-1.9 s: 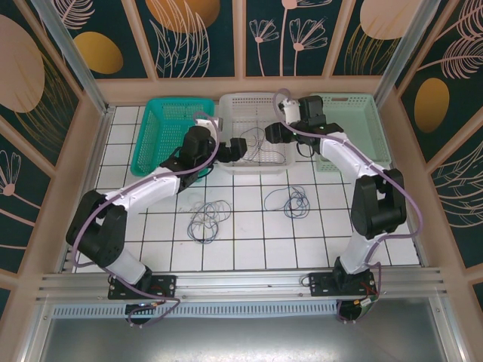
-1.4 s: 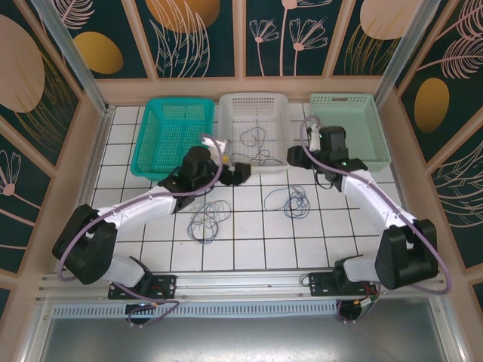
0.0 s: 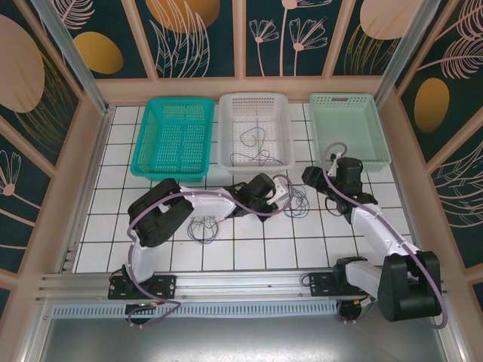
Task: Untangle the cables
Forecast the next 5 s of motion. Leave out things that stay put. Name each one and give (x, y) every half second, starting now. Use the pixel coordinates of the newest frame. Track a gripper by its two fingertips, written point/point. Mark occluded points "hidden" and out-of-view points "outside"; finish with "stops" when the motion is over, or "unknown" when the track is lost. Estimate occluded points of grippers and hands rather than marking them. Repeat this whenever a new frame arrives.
blue cable: (291, 202) (286, 197) (281, 194) (281, 191) (282, 184) (283, 173) (283, 164) (283, 160) (273, 165) stops
dark purple cable: (296, 203) (289, 201) (281, 200) (282, 199) (283, 200) (284, 202) (290, 203) (293, 205) (278, 201) (273, 200) (272, 200)
robot's left gripper: (273, 204)/(275, 206) (277, 186)/(278, 187) (276, 181)/(277, 181) (283, 177)/(284, 177) (284, 174)/(284, 175) (276, 141)/(276, 142) (267, 134)/(267, 135) (260, 134)/(261, 135) (264, 137)/(265, 138) (266, 140)/(267, 141) (268, 141)/(269, 142)
robot's right gripper: (306, 172)/(320, 178) (295, 177)/(309, 181) (291, 178)/(306, 177) (282, 182)/(297, 179) (282, 177)/(295, 176) (286, 188)/(300, 188) (300, 191)/(305, 192) (299, 192)/(306, 194) (296, 183)/(313, 185) (292, 182)/(308, 180) (276, 180)/(290, 173)

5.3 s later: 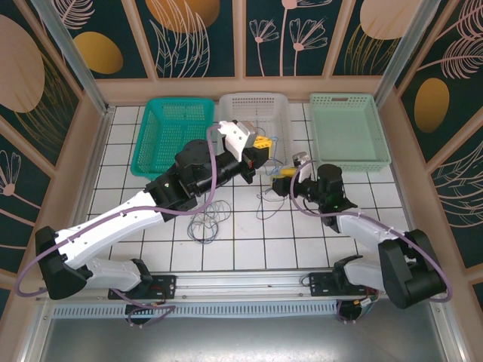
blue cable: (272, 167) (281, 177) (289, 187) (294, 193) (293, 193) (292, 193) (291, 193) (290, 192) (290, 192) (289, 192) (289, 187)
dark purple cable: (271, 201) (281, 201) (291, 202) (295, 203) (291, 202) stops
robot's left gripper: (270, 141)/(271, 142) (268, 149)/(269, 150) (262, 158)/(264, 159) (268, 170)/(274, 173) (286, 176)/(290, 180) (289, 182)/(294, 186) (288, 177)/(294, 181) (283, 173)/(289, 178) (282, 173)/(288, 178) (288, 178)/(289, 179) (288, 174)/(288, 174)
robot's right gripper: (271, 177)/(281, 172) (282, 169)/(282, 169) (301, 167)/(301, 167) (302, 167)/(302, 167) (299, 165)/(299, 165) (296, 164)/(297, 163) (295, 164)/(295, 164) (295, 165)/(295, 165) (295, 165)/(295, 165) (293, 166)/(293, 166) (294, 169)/(309, 168)

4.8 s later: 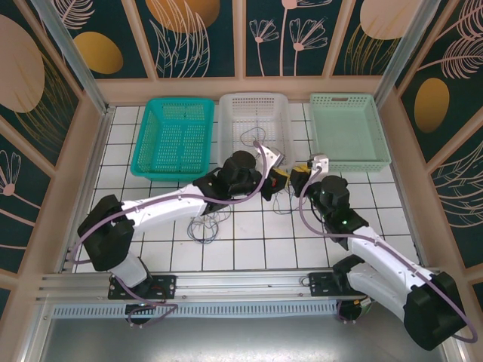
blue cable: (289, 191) (288, 181) (285, 166) (283, 152) (286, 146) (286, 145) (283, 144) (297, 136) (306, 131) (318, 132) (334, 132)
dark purple cable: (287, 202) (287, 202) (288, 201) (288, 201) (288, 201) (288, 201) (289, 201) (286, 200) (291, 197) stops
robot's left gripper: (288, 177)/(288, 177) (286, 172)/(286, 172) (282, 145)/(282, 145) (279, 133)/(279, 133) (286, 127)/(286, 127) (283, 128)/(283, 128) (253, 119)/(260, 123) (226, 118)/(252, 125) (249, 147)/(265, 154) (265, 183)/(276, 191) (263, 181)/(275, 189)
robot's right gripper: (294, 167)/(299, 166) (296, 170)/(311, 170) (299, 172)/(319, 173) (291, 173)/(311, 167) (281, 165)/(302, 157) (282, 152)/(299, 146) (291, 132)/(292, 132) (303, 101)/(303, 100) (316, 84)/(317, 84) (328, 81)/(329, 81) (351, 94)/(352, 94)

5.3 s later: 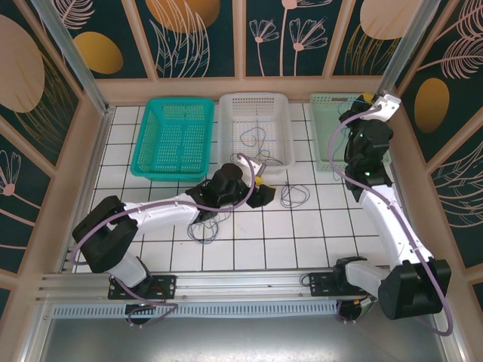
blue cable: (343, 132) (344, 135) (355, 141) (352, 139) (349, 137) (346, 136) (346, 137) (347, 135) (350, 138) (344, 138) (337, 138)
robot's right gripper: (366, 95)/(367, 95) (369, 101)/(370, 101) (383, 111)/(384, 111) (375, 105)/(375, 106) (361, 101)/(361, 101) (357, 104)/(357, 104) (357, 102)/(358, 102) (354, 97)/(355, 101) (348, 107)/(359, 120) (343, 121)/(349, 124) (332, 147)/(344, 153)

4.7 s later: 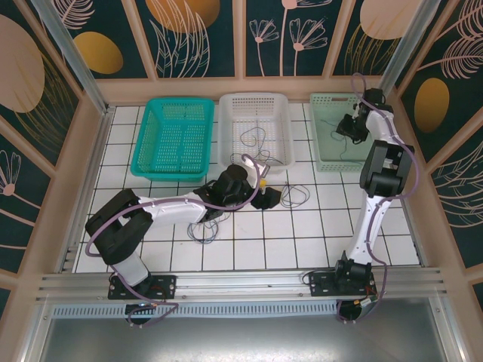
dark purple cable: (294, 195) (294, 195) (294, 195) (294, 195) (294, 195) (291, 194) (285, 192) (278, 190) (271, 191) (255, 177) (220, 130)
robot's left gripper: (266, 183)/(281, 192) (267, 180)/(282, 189) (265, 180)/(279, 189) (274, 194)/(285, 199) (283, 191)/(294, 195) (285, 194)/(285, 194) (282, 176)/(282, 176) (270, 172)/(270, 172) (268, 172)/(268, 172) (256, 153)/(256, 153) (208, 102)/(208, 102)
robot's right gripper: (340, 132)/(346, 135) (336, 136)/(346, 141) (316, 136)/(328, 140) (316, 153)/(329, 157) (316, 150)/(329, 155) (317, 151)/(330, 155) (315, 154)/(327, 157) (302, 164)/(314, 164) (285, 171)/(298, 166) (287, 168)/(301, 163) (289, 168)/(304, 164)

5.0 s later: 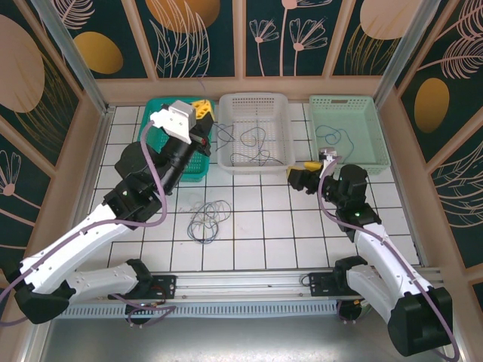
dark purple cable: (220, 130) (229, 153) (242, 140) (252, 133) (254, 148) stops
blue cable: (205, 225) (205, 225) (205, 225) (205, 225) (205, 225) (205, 225) (205, 225) (205, 225) (208, 224) (221, 220) (237, 216)
dark purple cable: (210, 219) (210, 219) (210, 219) (210, 219) (210, 219) (210, 219) (210, 219) (210, 219) (214, 215) (225, 202) (235, 197)
white cable: (201, 212) (201, 212) (201, 212) (201, 212) (201, 212) (201, 212) (201, 212) (201, 212) (203, 211) (214, 208) (227, 205)
robot's left gripper: (208, 102)/(208, 102) (219, 93)/(219, 94) (233, 80)/(233, 80) (248, 91)/(249, 92) (251, 106)/(260, 109) (212, 123)/(237, 126) (186, 156)/(212, 154) (179, 165)/(204, 161) (179, 165)/(204, 161) (190, 164)/(214, 163) (211, 165)/(230, 172)
robot's right gripper: (289, 168)/(304, 164) (291, 166)/(306, 163) (291, 168)/(306, 166) (290, 169)/(305, 167) (289, 169)/(304, 168) (259, 189)/(272, 182) (232, 201)/(243, 196) (227, 209)/(236, 205) (232, 203)/(232, 203) (239, 175)/(239, 175) (242, 170)/(242, 170)

